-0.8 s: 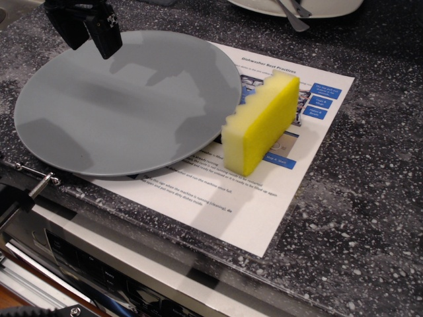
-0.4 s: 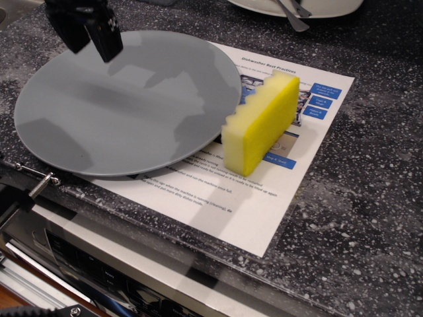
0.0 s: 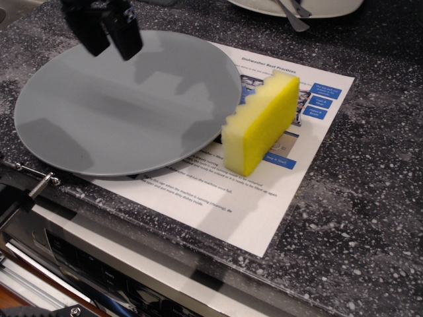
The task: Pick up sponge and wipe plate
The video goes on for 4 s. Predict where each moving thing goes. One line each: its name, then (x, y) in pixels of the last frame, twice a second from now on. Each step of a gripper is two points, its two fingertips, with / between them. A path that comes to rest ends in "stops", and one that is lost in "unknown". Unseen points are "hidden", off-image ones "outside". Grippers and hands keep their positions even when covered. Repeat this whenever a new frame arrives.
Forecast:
yellow sponge: (260, 123) (260, 123) (260, 123) (260, 123) (260, 123) (261, 122) (248, 98) (217, 83) (190, 94)
black robot gripper: (100, 52)/(132, 55) (158, 69)/(194, 72) (199, 81)/(241, 86) (230, 92)/(275, 100) (231, 113)/(277, 126) (234, 124)/(269, 136) (224, 101)/(248, 109) (191, 83)/(214, 90) (163, 93)/(183, 101)

